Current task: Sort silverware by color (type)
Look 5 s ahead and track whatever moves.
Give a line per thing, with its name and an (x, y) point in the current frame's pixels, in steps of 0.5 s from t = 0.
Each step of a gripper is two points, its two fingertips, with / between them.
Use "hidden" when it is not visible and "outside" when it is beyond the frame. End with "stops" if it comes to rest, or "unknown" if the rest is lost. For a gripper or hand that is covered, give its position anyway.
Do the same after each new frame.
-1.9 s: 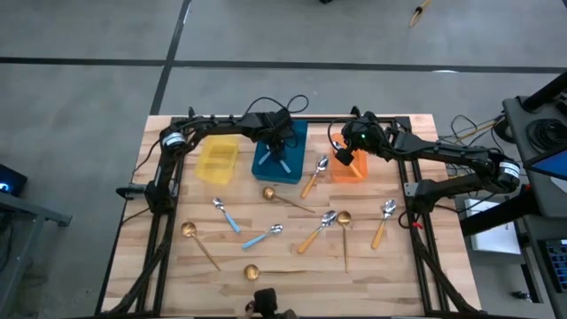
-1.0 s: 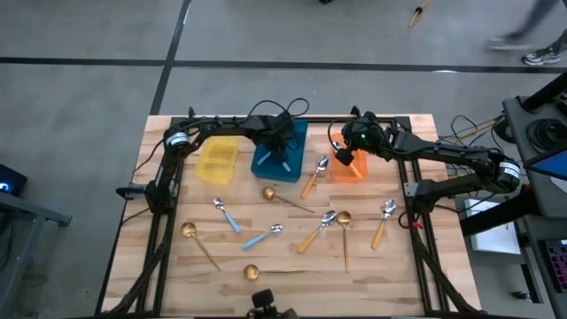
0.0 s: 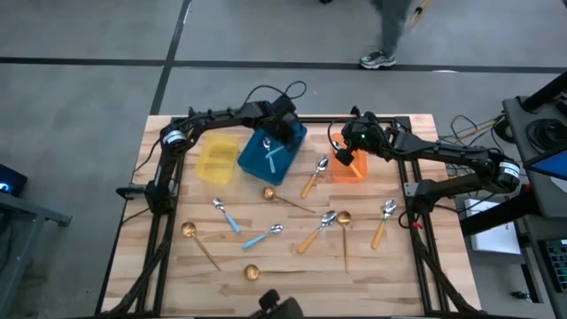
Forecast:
robot's left gripper: (293, 141)/(293, 141) (292, 141)/(292, 141) (293, 143)/(293, 143) (293, 142)/(293, 142) (292, 143)/(292, 143) (272, 148)/(273, 149) (269, 150)/(269, 150) (266, 149)/(269, 152) (266, 150)/(271, 154) stops

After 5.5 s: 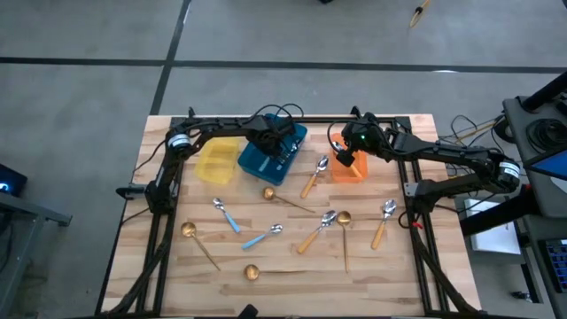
blue-handled spoon: (289, 154) (289, 154) (289, 154) (289, 154) (289, 154) (289, 154) (289, 154) (289, 154) (297, 149) stops
robot's left gripper: (271, 152)/(272, 153) (273, 150)/(274, 151) (275, 145)/(277, 146) (269, 157)/(269, 159) (267, 180)/(266, 182) (269, 181)/(269, 183) (276, 178)/(276, 180) (264, 180)/(264, 182) (287, 176)/(287, 178) (294, 173)/(294, 175) (292, 177)/(292, 179)

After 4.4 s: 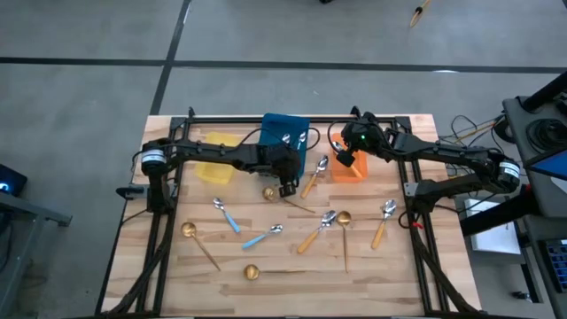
robot's left gripper: (296, 172)/(296, 174) (290, 177)/(290, 179) (297, 172)/(298, 174) (294, 169)/(294, 171) (272, 177)/(272, 179) (251, 180)/(252, 182) (232, 194)/(233, 196) (231, 203)/(232, 205) (232, 197)/(233, 200) stops
robot's right gripper: (342, 134)/(342, 134) (342, 134)/(342, 134) (342, 134)/(342, 134) (342, 134)/(342, 134) (339, 132)/(339, 132) (326, 154)/(326, 154) (319, 167)/(319, 167) (314, 168)/(315, 168) (308, 175)/(309, 175) (316, 186)/(316, 186) (328, 199)/(328, 199)

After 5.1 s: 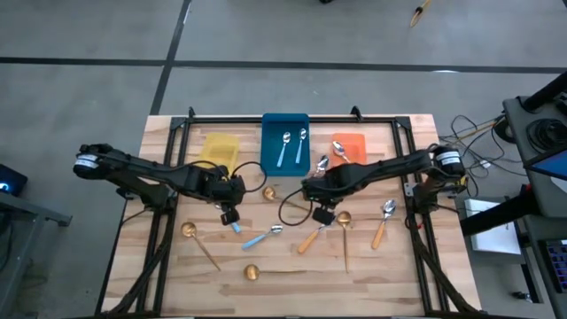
gold spoon: (285, 199) (285, 199) (285, 201) (284, 203) (283, 201) (281, 190) (283, 167) (273, 165) (267, 167) stops
robot's left gripper: (237, 197)/(238, 199) (238, 198)/(239, 200) (239, 199)/(240, 202) (242, 196)/(242, 198) (243, 188)/(244, 191) (247, 174)/(248, 176) (251, 169)/(252, 172) (260, 168)/(261, 171) (262, 164)/(263, 166) (261, 162)/(264, 170) (260, 157)/(264, 165)
robot's right gripper: (324, 201)/(324, 201) (299, 211)/(299, 208) (295, 207)/(296, 200) (294, 206)/(294, 204) (292, 201)/(292, 201) (290, 191)/(290, 190) (287, 167)/(287, 167) (274, 162)/(275, 162) (267, 166)/(267, 166) stops

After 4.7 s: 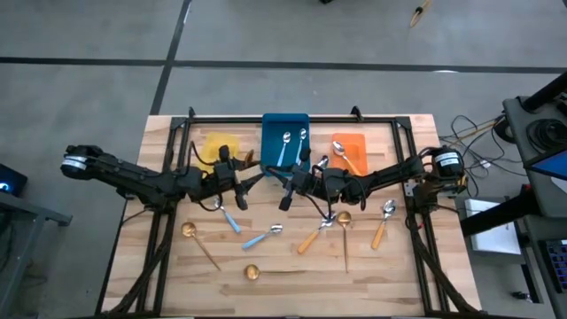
gold spoon: (266, 168) (262, 163) (257, 161) (252, 168) (251, 177) (254, 183) (257, 187) (258, 186) (268, 174) (278, 162) (277, 161)
robot's left gripper: (261, 162)/(265, 172) (259, 154)/(261, 159) (258, 153)/(261, 157) (260, 155)/(260, 155) (260, 173)/(260, 173) (264, 180)/(264, 180) (269, 184)/(269, 184) (269, 183)/(269, 184) (263, 173)/(265, 180) (254, 161)/(258, 169) (272, 162)/(277, 169)
robot's right gripper: (267, 166)/(267, 166) (268, 163)/(268, 163) (268, 164)/(268, 164) (268, 164)/(268, 164) (267, 173)/(267, 173) (264, 187)/(265, 177) (255, 188)/(257, 177) (257, 182)/(257, 181) (262, 174)/(262, 173) (282, 149)/(283, 148) (284, 149)/(285, 149)

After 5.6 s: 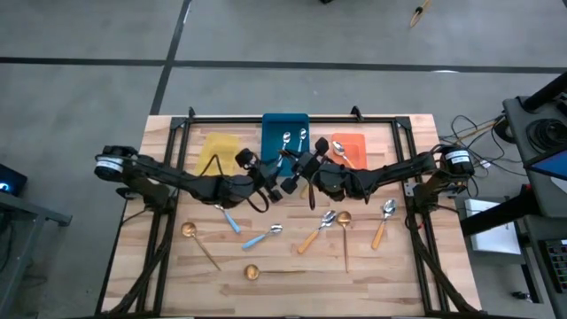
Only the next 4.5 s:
gold spoon: (277, 161) (276, 163) (273, 164) (264, 162) (235, 149) (220, 150) (215, 158) stops
robot's left gripper: (279, 158)/(283, 164) (280, 159)/(281, 159) (281, 161)/(281, 161) (273, 157)/(273, 157) (241, 140)/(241, 140) (223, 145)/(223, 145) (217, 157)/(217, 157) stops
robot's right gripper: (284, 150)/(284, 149) (281, 152)/(282, 152) (280, 154)/(283, 150) (280, 154)/(286, 146) (290, 150)/(295, 143) (306, 145)/(311, 139) (313, 144)/(317, 137) stops

